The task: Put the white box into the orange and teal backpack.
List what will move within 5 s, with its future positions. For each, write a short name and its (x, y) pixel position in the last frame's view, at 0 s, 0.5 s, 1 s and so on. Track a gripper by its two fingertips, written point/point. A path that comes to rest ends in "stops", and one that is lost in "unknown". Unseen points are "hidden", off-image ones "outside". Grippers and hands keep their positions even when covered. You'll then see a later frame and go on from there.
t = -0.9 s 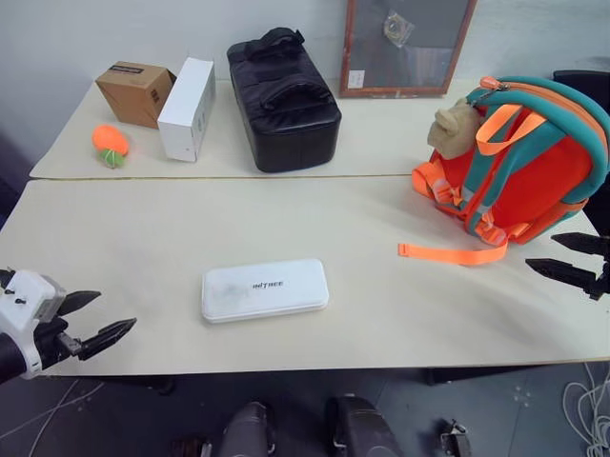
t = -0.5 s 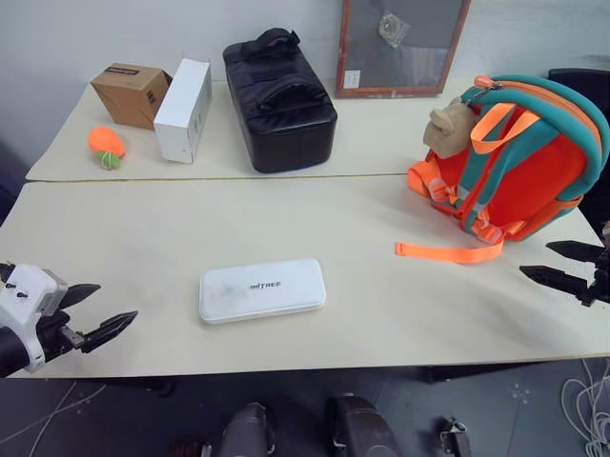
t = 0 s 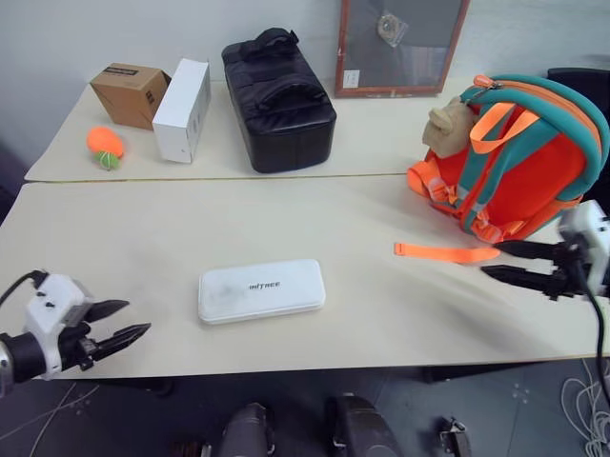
white flat box: (263, 290) (263, 290) (295, 278) (297, 279) (305, 273) (314, 268) (312, 269) (298, 260) (262, 215) (241, 214) (225, 171)
orange and teal backpack: (519, 160) (519, 160) (519, 160) (519, 160) (527, 163) (534, 167) (525, 162) (522, 161) (522, 161) (514, 157) (462, 173)
beige plush zipper charm: (453, 130) (453, 130) (453, 130) (453, 130) (462, 133) (471, 135) (461, 132) (458, 131) (458, 131) (448, 121) (399, 153)
left gripper: (130, 303)/(152, 325) (198, 297)/(199, 302) (234, 279)/(234, 285) (207, 278)/(217, 288) (253, 278)/(261, 279) (298, 277)/(304, 270) (292, 270)/(298, 265) (276, 265)/(282, 262) (244, 224)/(250, 221) (227, 221)/(232, 219) (213, 181)/(218, 180)
right gripper: (493, 245)/(480, 268) (367, 281)/(365, 285) (356, 274)/(356, 277) (359, 276)/(358, 280) (365, 277)/(364, 280) (371, 277)/(370, 281) (371, 283)/(370, 287) (434, 252)/(421, 263) (461, 184)/(453, 189) (451, 154)/(443, 158) (422, 175)/(414, 181)

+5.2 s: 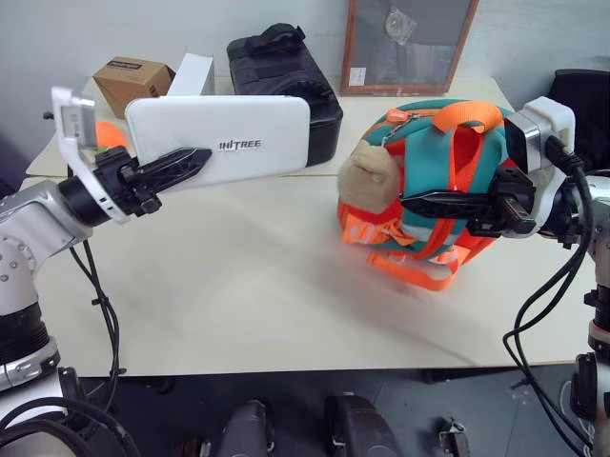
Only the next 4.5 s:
white flat box: (218, 140) (266, 128) (299, 141) (320, 164) (391, 191) hidden hidden hidden hidden hidden
orange and teal backpack: (431, 185) (427, 196) (431, 202) (431, 198) (434, 208) (427, 213) (430, 212) (426, 203) (417, 205) (415, 209)
beige plush zipper charm: (369, 177) (364, 197) (375, 191) (379, 202) (365, 211) (350, 211) (363, 211) (366, 197) (305, 144) (291, 221)
left gripper: (207, 152)/(212, 151) (249, 142)/(255, 140) (275, 155)/(281, 155) (300, 174)/(305, 176) (376, 188)/(379, 203) (349, 165)/(355, 216) (355, 172)/(367, 226) (373, 192)/(379, 221) (303, 145)/(308, 165) (288, 220)/(293, 235)
right gripper: (407, 194)/(400, 201) (411, 210)/(405, 217) (413, 204)/(407, 210) (413, 208)/(407, 215) (405, 240)/(399, 247) (400, 249)/(394, 256) (396, 243)/(390, 250) (396, 224)/(390, 230) (407, 229)/(401, 236) (409, 236)/(403, 242)

